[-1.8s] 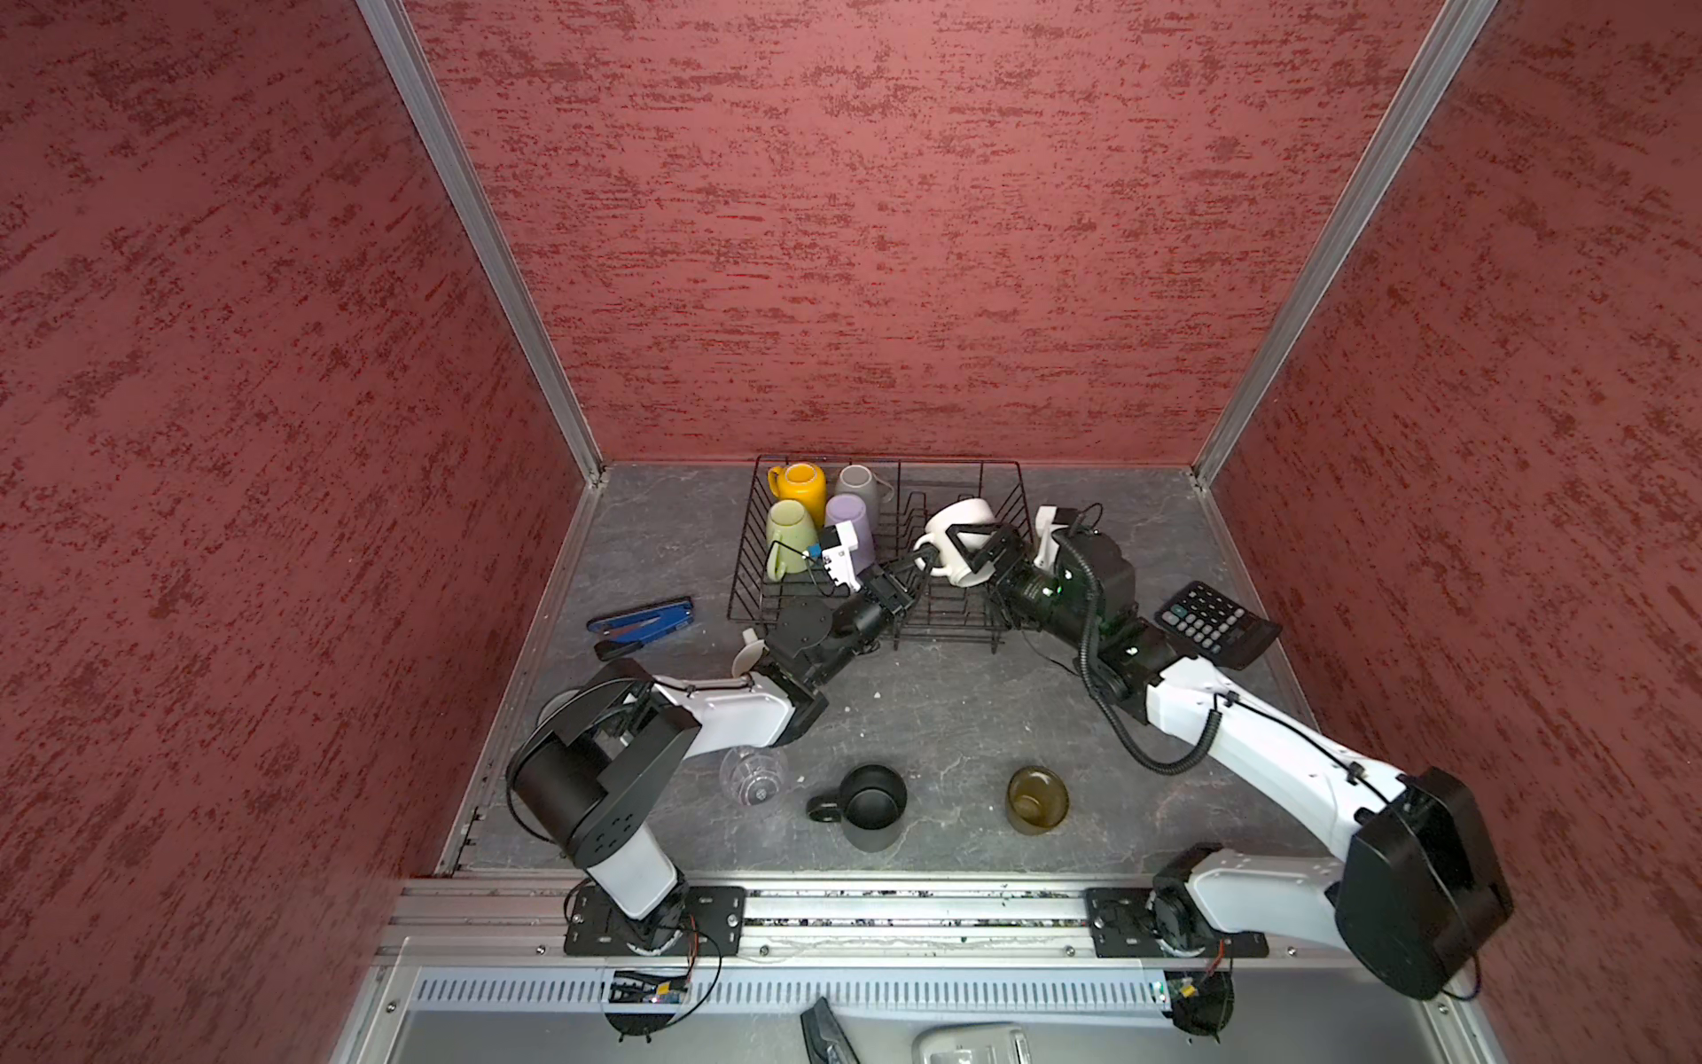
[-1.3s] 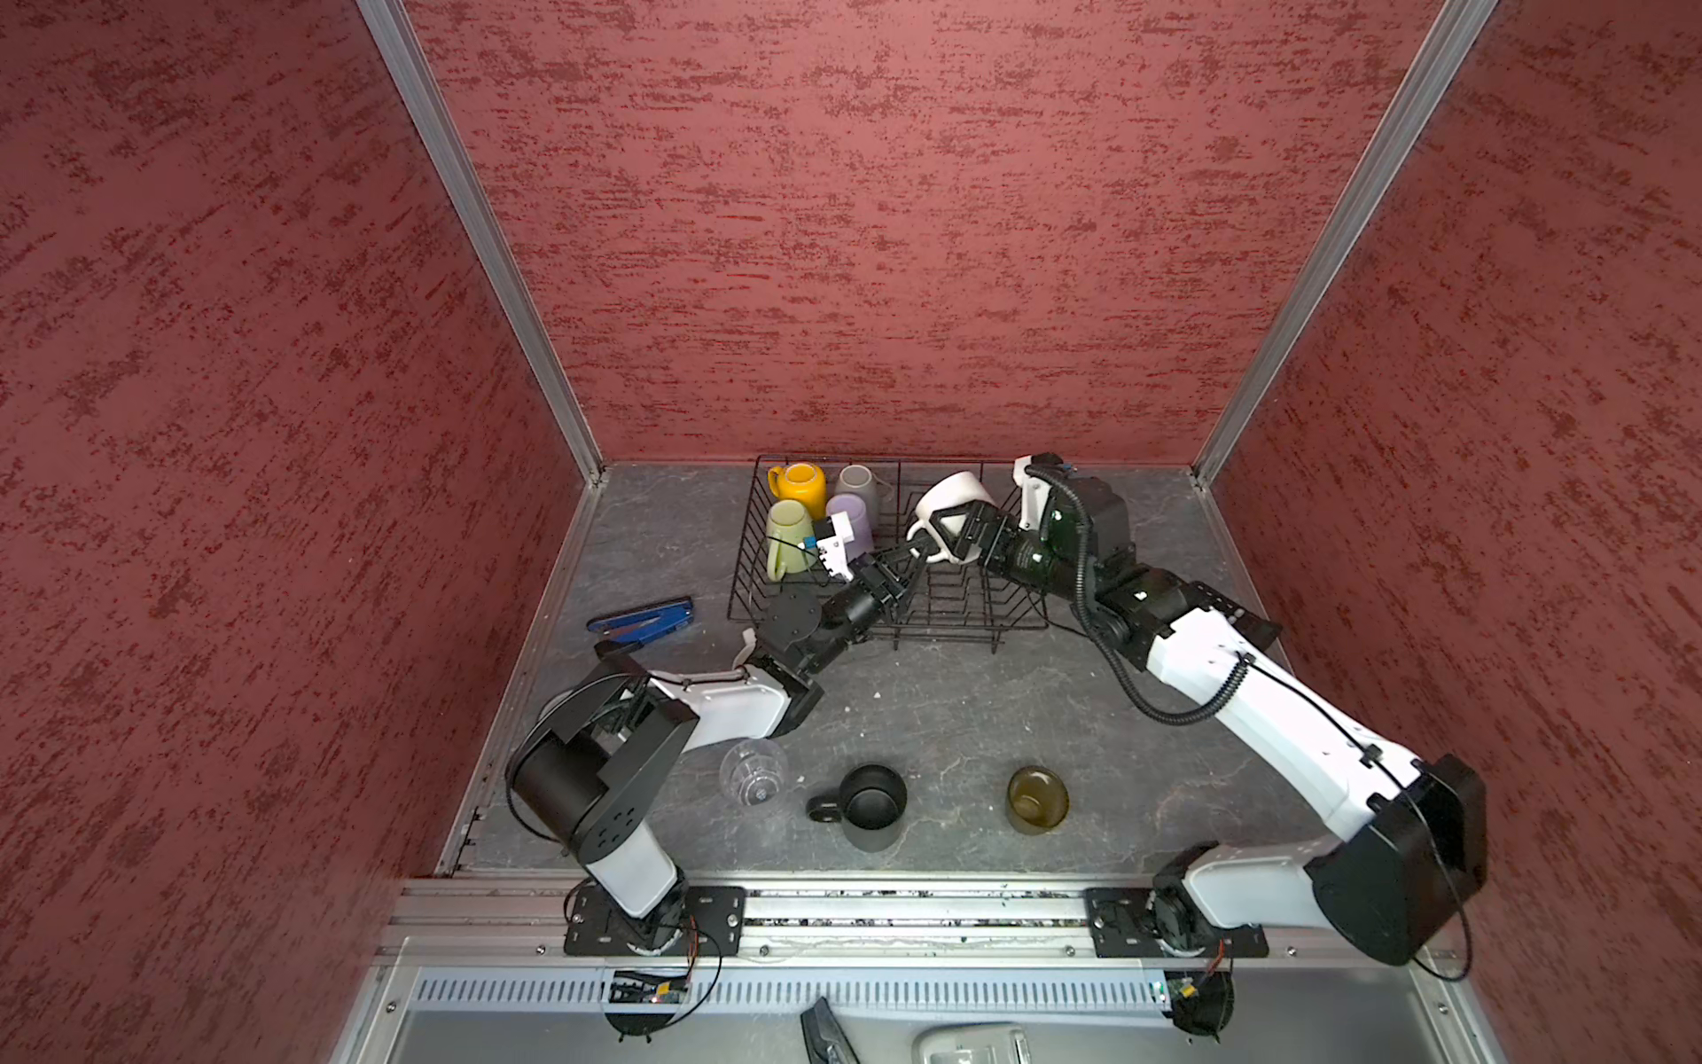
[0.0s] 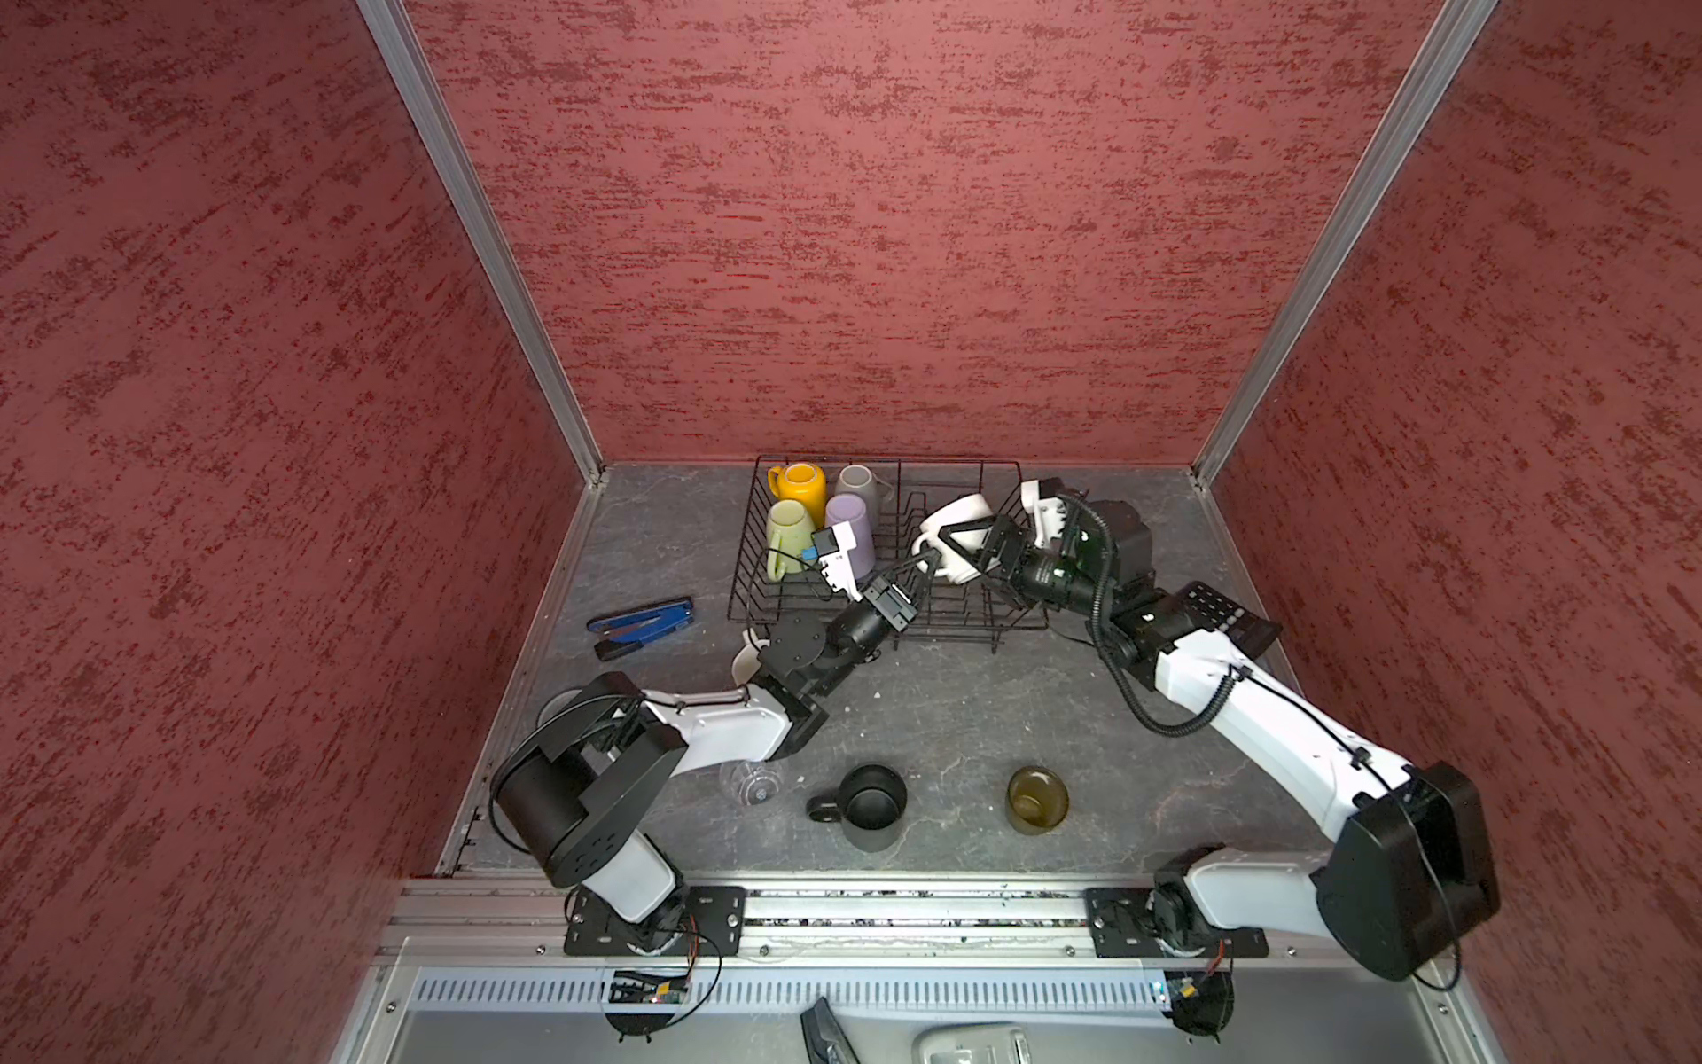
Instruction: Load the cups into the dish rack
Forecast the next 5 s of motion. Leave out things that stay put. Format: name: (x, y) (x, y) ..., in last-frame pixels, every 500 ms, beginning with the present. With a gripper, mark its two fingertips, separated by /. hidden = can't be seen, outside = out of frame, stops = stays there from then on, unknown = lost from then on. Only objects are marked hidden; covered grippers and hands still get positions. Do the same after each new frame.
white mug: (955, 537) (949, 535) (962, 539) (986, 536) (990, 522) (984, 509) (972, 500) (966, 515) stops
robot's left gripper: (937, 557)/(940, 555) (940, 554)/(943, 554) (976, 569)/(978, 570) (989, 581)/(990, 582) (898, 505)/(924, 524) (728, 502)/(794, 508) (685, 532)/(753, 528) (677, 547)/(742, 537) stops
robot's right gripper: (946, 529)/(971, 560) (944, 523)/(958, 556) (963, 510)/(975, 547) (980, 520)/(998, 556) (988, 467)/(1034, 485) (968, 483)/(1019, 484) (958, 478)/(1007, 478) (954, 500)/(1000, 498) (949, 501)/(996, 500) (946, 463)/(1002, 465) (1018, 506)/(1075, 509)

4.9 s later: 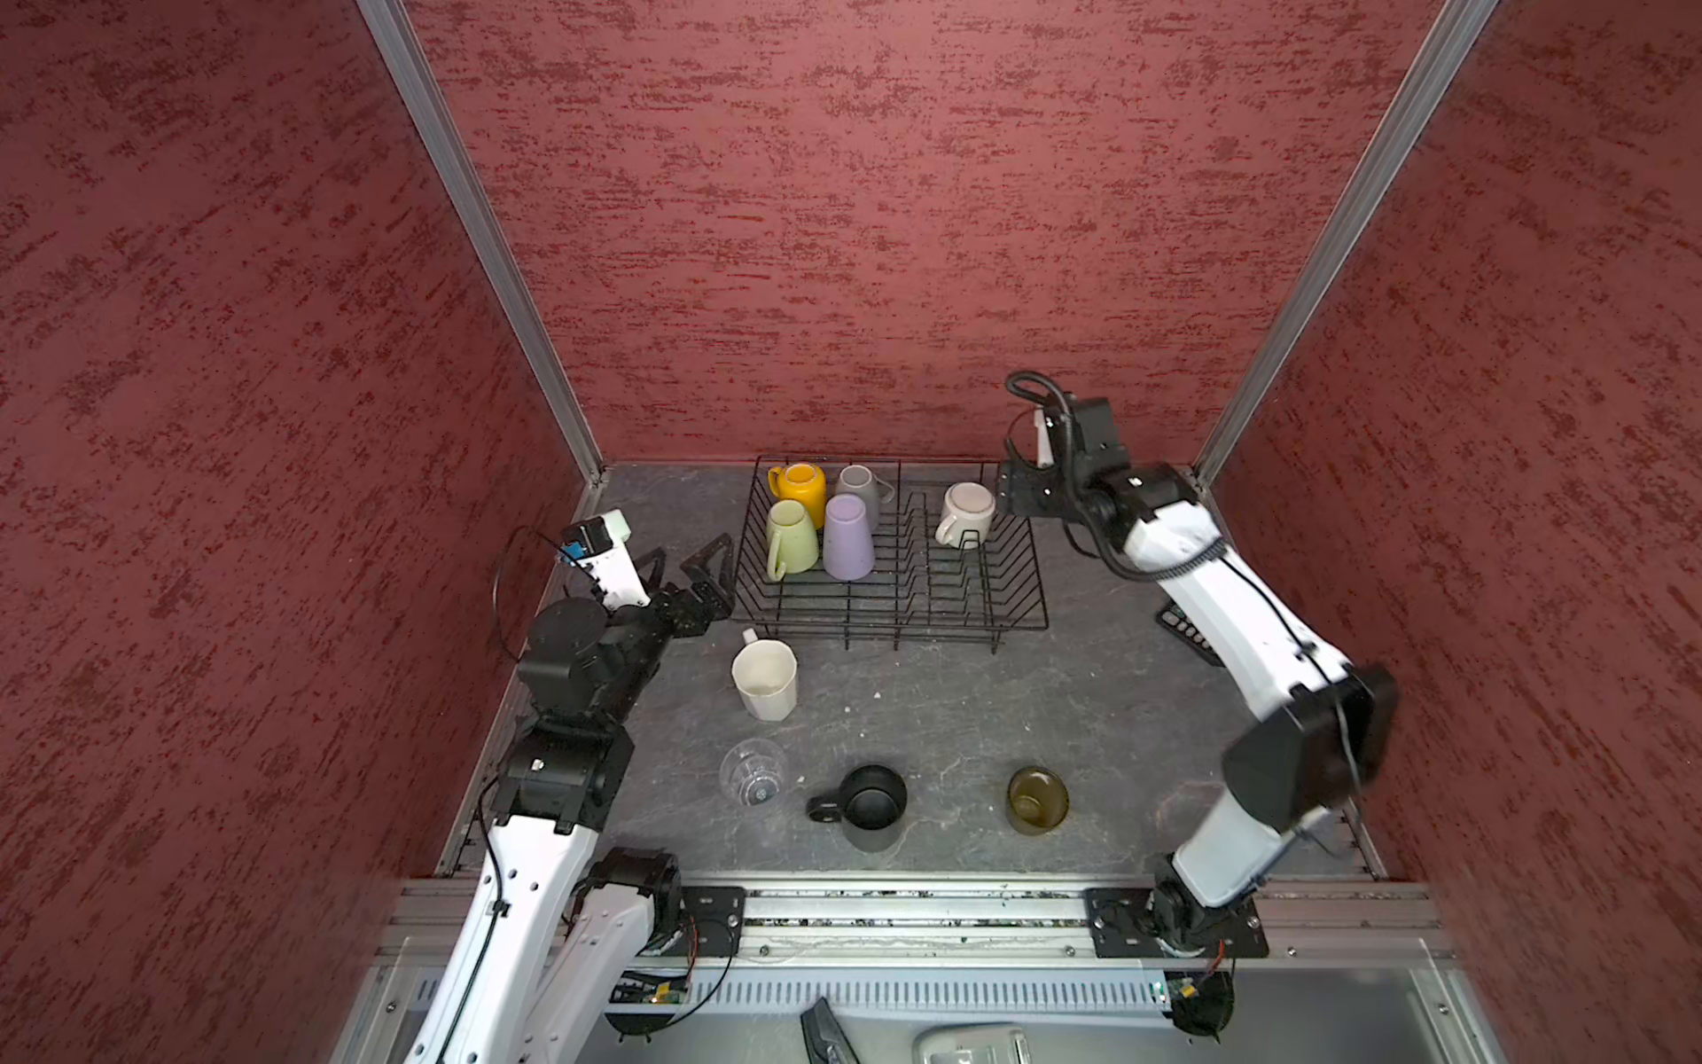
amber glass tumbler: (1034, 798) (1034, 798) (1030, 792) (1023, 783) (1004, 742) (951, 610) (905, 554) (885, 546) (876, 544) (864, 541) (825, 515)
robot's left gripper: (665, 551)/(728, 538) (672, 541)/(732, 528) (671, 539)/(731, 527) (666, 542)/(725, 529) (676, 548)/(730, 533) (764, 544)/(781, 524) (830, 547)/(834, 530) (862, 550)/(861, 538) (873, 552)/(871, 543) (863, 548)/(861, 537) (816, 522)/(826, 513)
robot's right gripper: (999, 485)/(1056, 488) (1070, 697)/(1123, 703) (1058, 789)/(1105, 795) (1042, 801)/(1068, 805) (1028, 754)/(1032, 755) (981, 584)/(984, 585) (906, 549)/(908, 550) (879, 543)/(881, 543) (869, 543)/(870, 543) (869, 542)/(878, 543) (927, 512)/(960, 523)

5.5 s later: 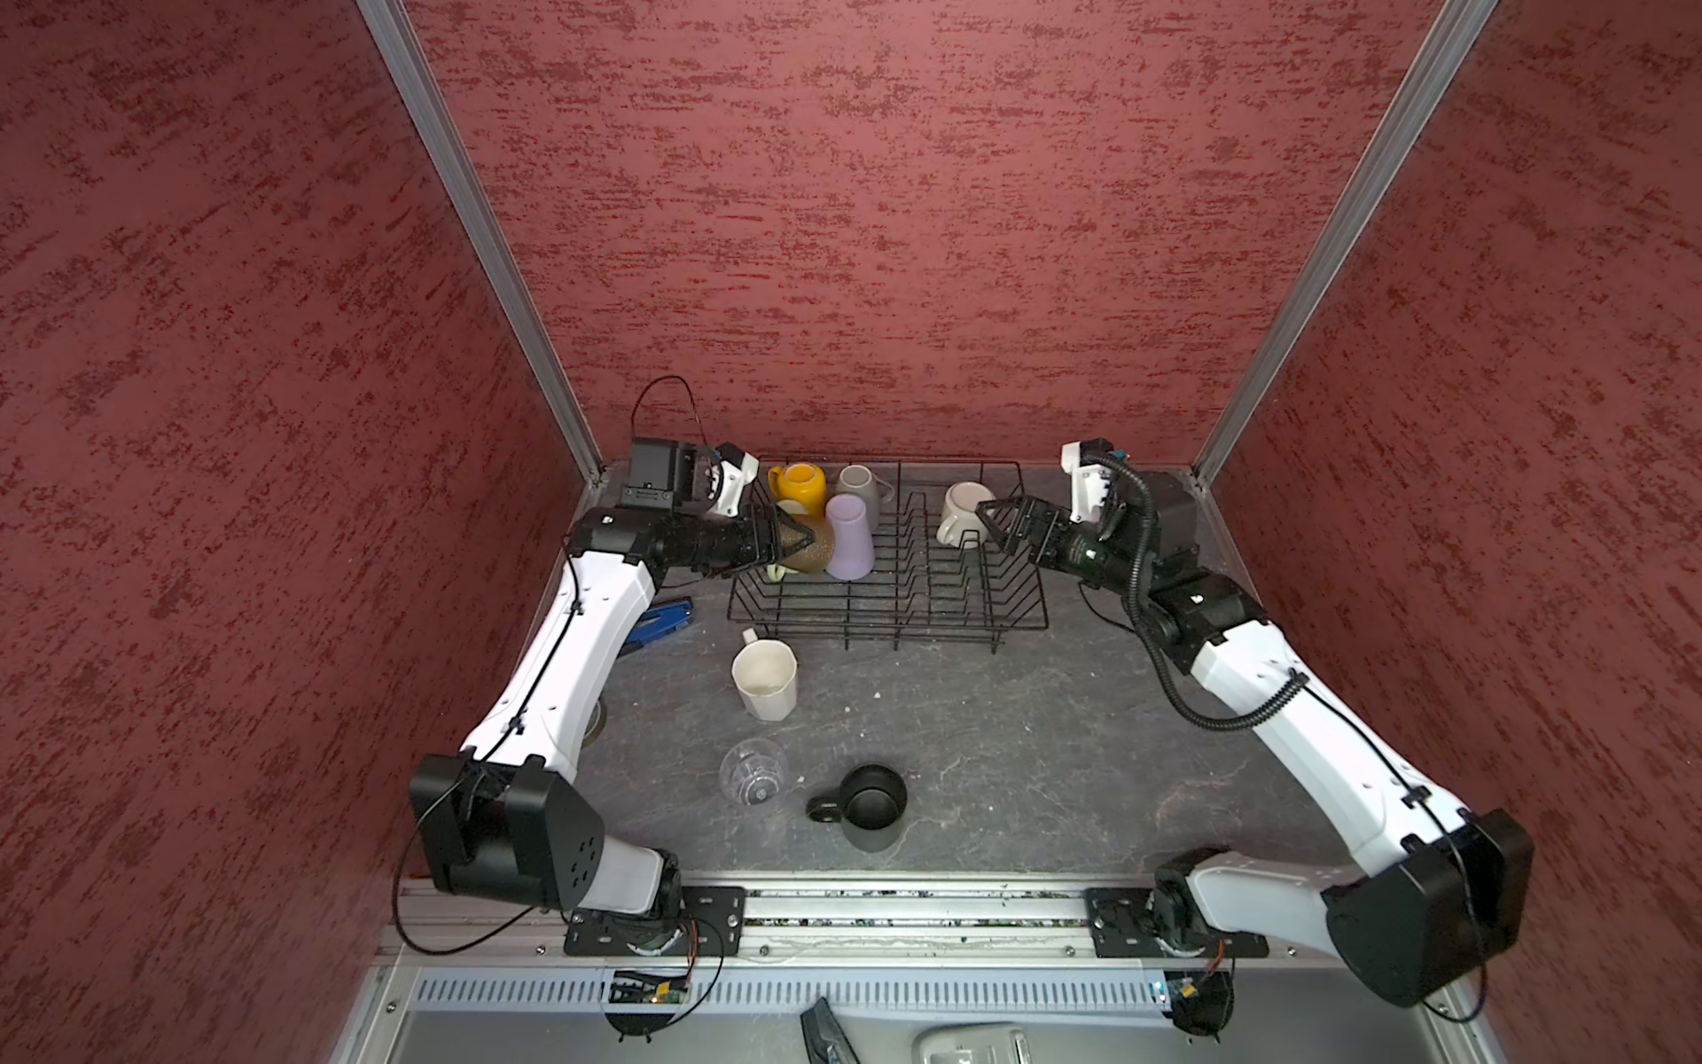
amber glass tumbler: (798, 540) (790, 548) (792, 562) (792, 585) stops
black mug: (864, 803) (864, 803) (864, 803) (864, 803) (864, 803) (864, 803) (864, 803) (864, 803) (864, 803) (873, 786) (895, 715)
robot's left gripper: (777, 551)/(811, 539) (762, 559)/(803, 554) (770, 565)/(811, 563) (770, 581)/(811, 585) (767, 588)/(807, 592) (759, 586)/(817, 591) (753, 513)/(820, 512) (684, 502)/(757, 490) (647, 526)/(718, 506) (632, 535)/(701, 512) (681, 515)/(734, 501)
robot's right gripper: (980, 508)/(1024, 522) (988, 520)/(1033, 535) (994, 529)/(1041, 543) (999, 533)/(1045, 548) (1000, 537)/(1047, 552) (1000, 544)/(1048, 558) (960, 636)/(1003, 633) (912, 770)/(953, 755) (886, 797)/(921, 784) (893, 783)/(898, 781) (973, 672)/(978, 672)

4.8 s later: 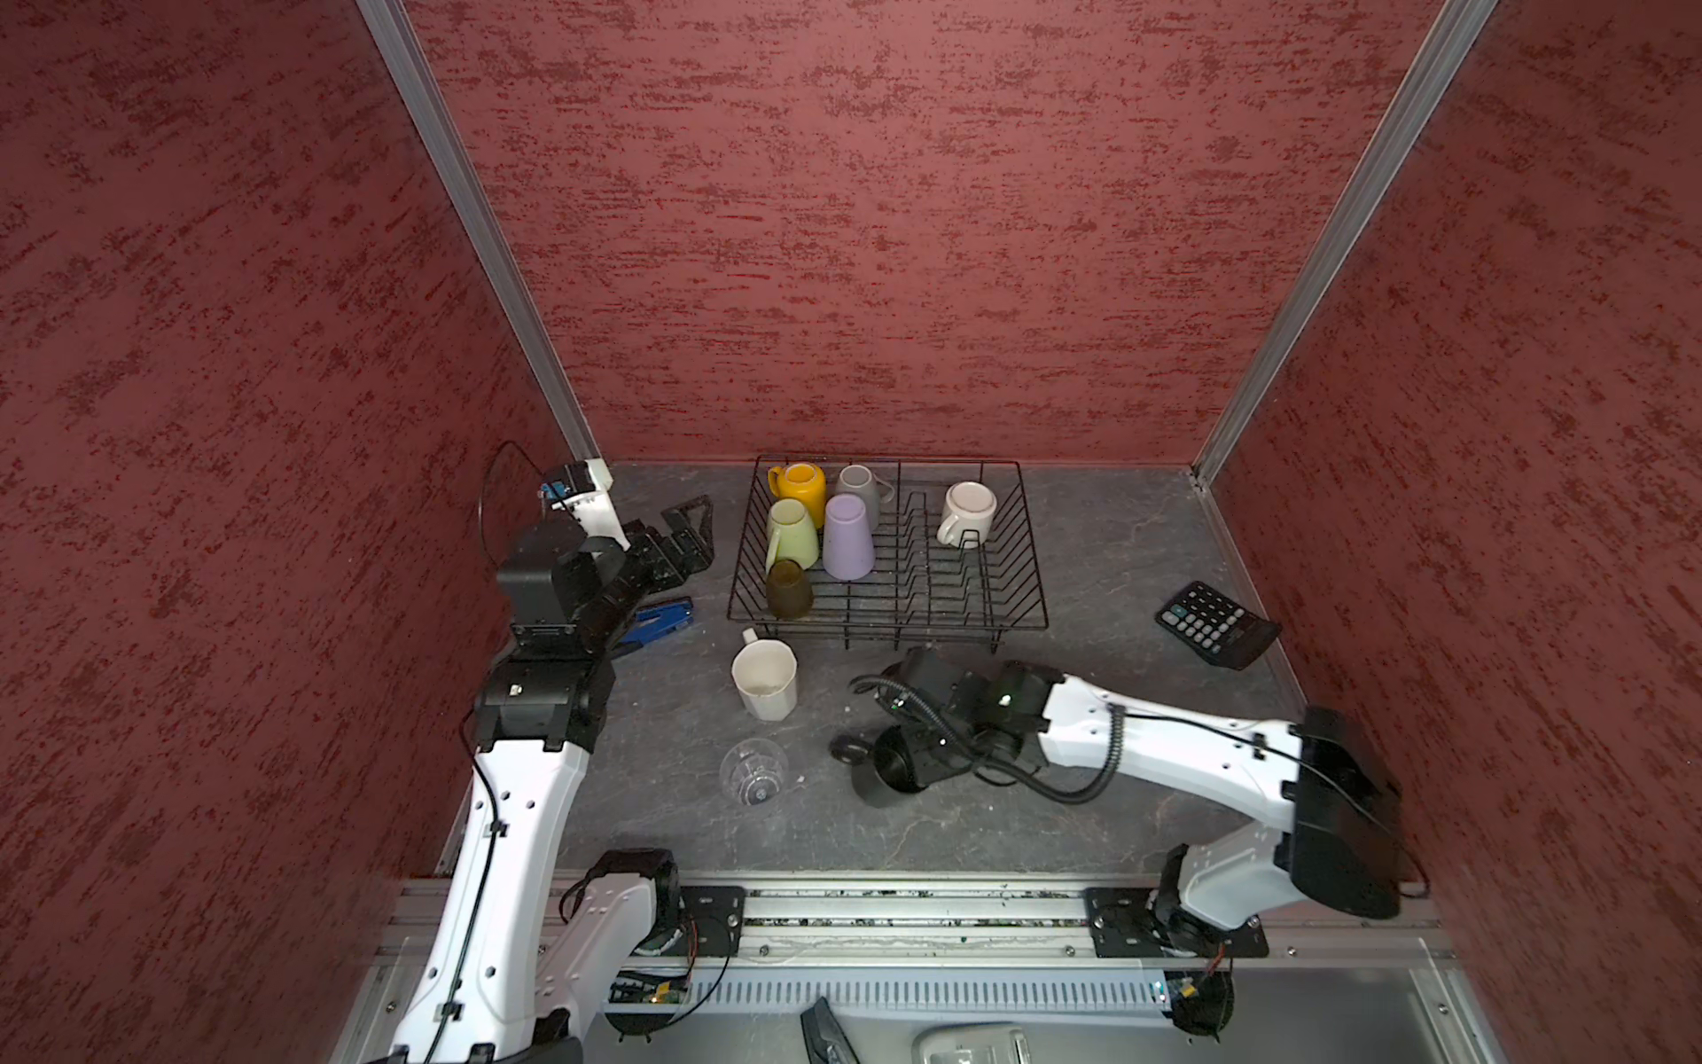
black mug: (883, 766) (912, 639) (934, 535) (923, 527) (913, 530) (903, 533) (897, 531) (896, 504) (901, 498) (905, 512) (908, 523)
robot's left gripper: (644, 524)/(708, 502) (754, 528)/(784, 521) (857, 543)/(867, 557) (884, 533)/(889, 557) (891, 530)/(896, 556) (903, 537)/(905, 558) (902, 534)/(907, 550) (888, 505)/(911, 511) (885, 509)/(928, 504) (886, 514)/(935, 511) (882, 531)/(932, 521)
robot's right gripper: (922, 757)/(927, 755) (993, 622)/(997, 624) (954, 550)/(955, 552) (935, 545)/(935, 547) (913, 555)/(913, 557) (904, 556)/(904, 558) (913, 539)/(914, 548) (988, 511)/(1002, 535) (1043, 532)/(1090, 557) (1045, 544)/(1096, 565) (1040, 556)/(1092, 575)

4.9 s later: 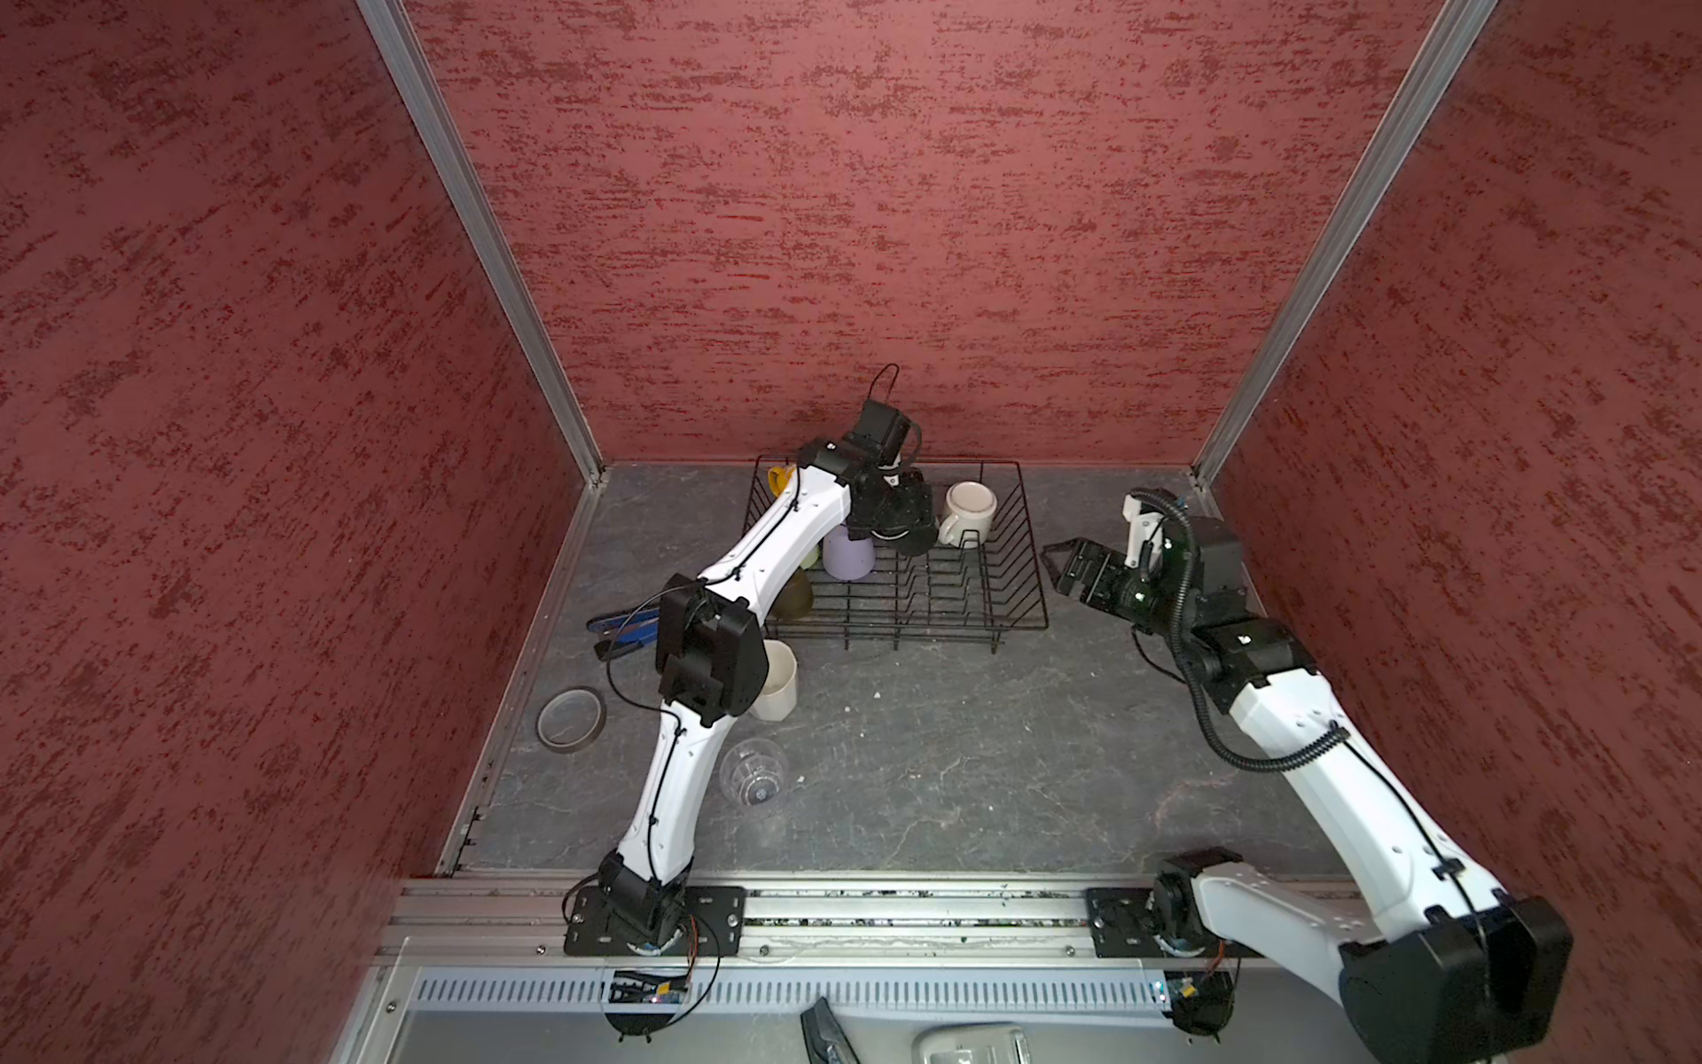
robot's left gripper: (883, 528)/(933, 520) (893, 539)/(942, 526) (887, 549)/(936, 536) (891, 555)/(940, 543) (892, 555)/(940, 544) (895, 548)/(951, 533) (899, 539)/(954, 526) (849, 458)/(918, 454) (670, 499)/(746, 481) (593, 565)/(662, 530) (580, 579)/(645, 539)
robot's right gripper: (1042, 553)/(1093, 573) (1034, 571)/(1085, 588) (1028, 571)/(1077, 587) (1024, 575)/(1071, 591) (1022, 577)/(1068, 594) (1020, 577)/(1067, 594) (1021, 579)/(1065, 595) (968, 596)/(1012, 598) (838, 729)/(881, 707) (777, 767)/(814, 742) (761, 767)/(784, 749)

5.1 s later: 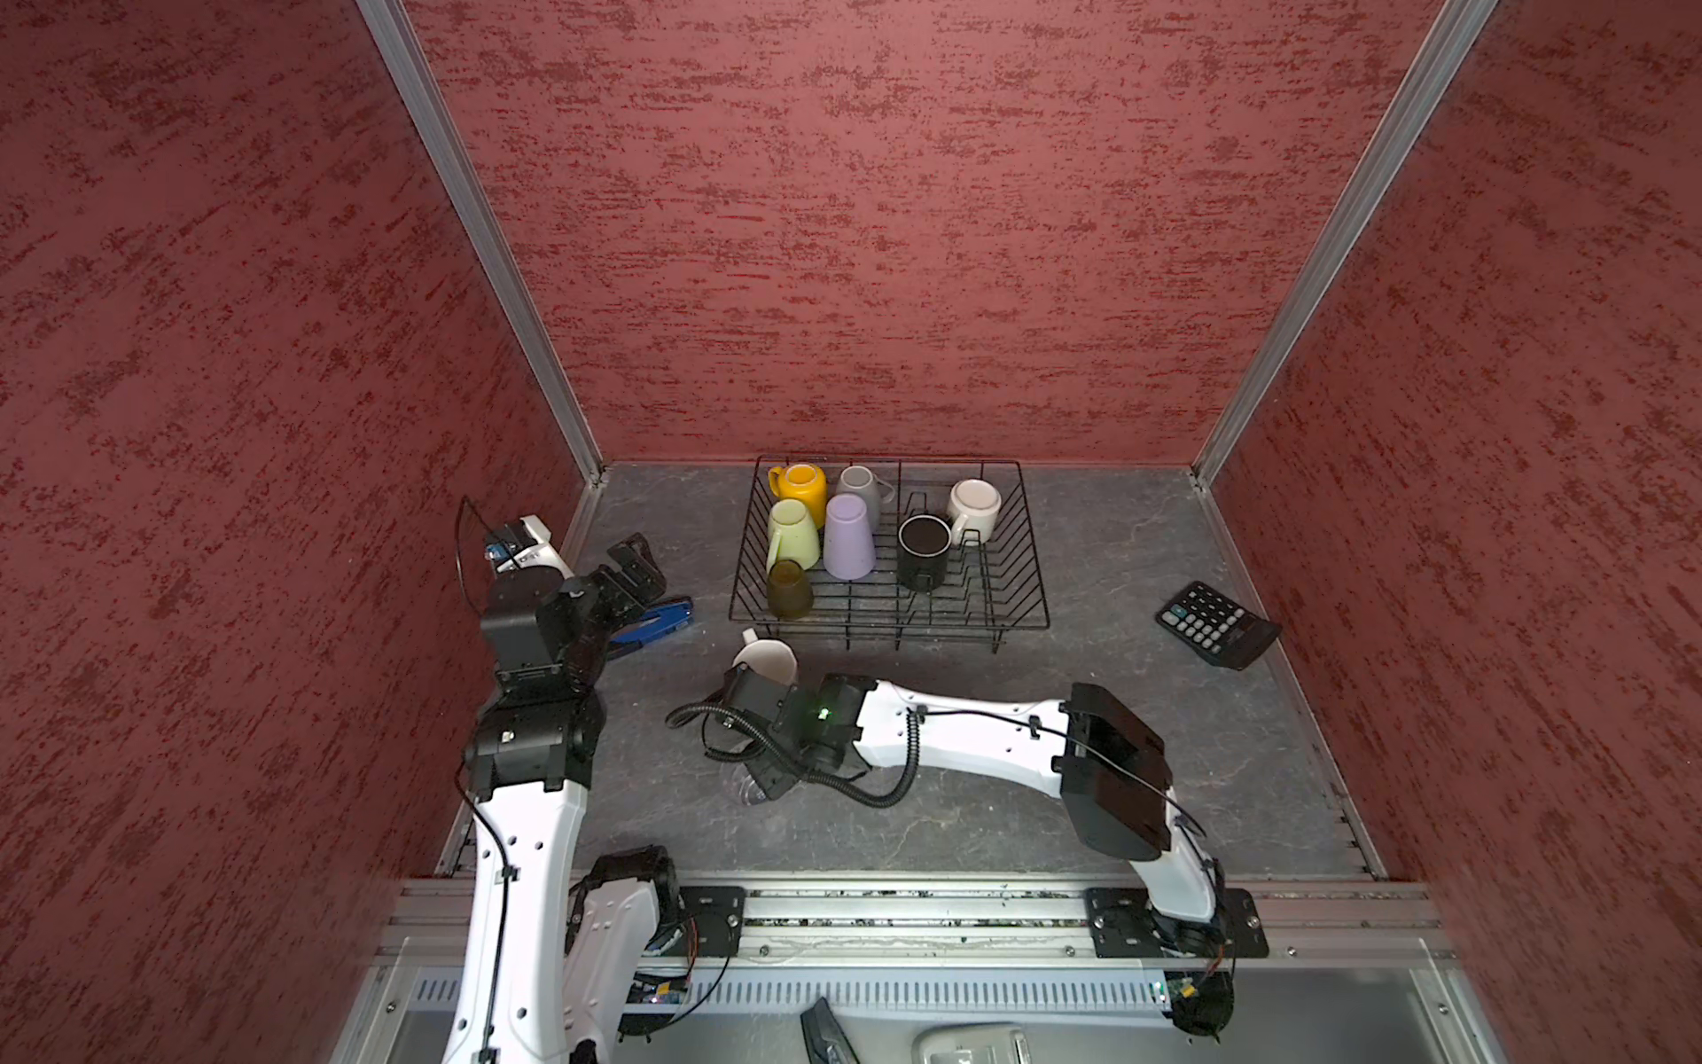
clear glass tumbler: (755, 774) (755, 779) (816, 684) (965, 551) (949, 538) (947, 544) (947, 544) (947, 543) (908, 547) (869, 551) (853, 564)
robot's left gripper: (577, 580)/(641, 539) (570, 588)/(632, 545) (584, 564)/(641, 527) (766, 517)/(796, 513) (882, 518)/(892, 522) (935, 529)/(934, 544) (954, 537)/(951, 545) (951, 531)/(950, 535) (878, 497)/(908, 492) (840, 559)/(884, 560) (838, 562)/(882, 571)
robot's right gripper: (763, 768)/(782, 753) (779, 761)/(783, 759) (846, 668)/(850, 666) (985, 559)/(987, 560) (967, 540)/(968, 541) (964, 541)/(964, 542) (959, 546)/(959, 547) (964, 540)/(969, 546) (1019, 526)/(1050, 546) (1027, 534)/(1068, 555) (1028, 536)/(1070, 556)

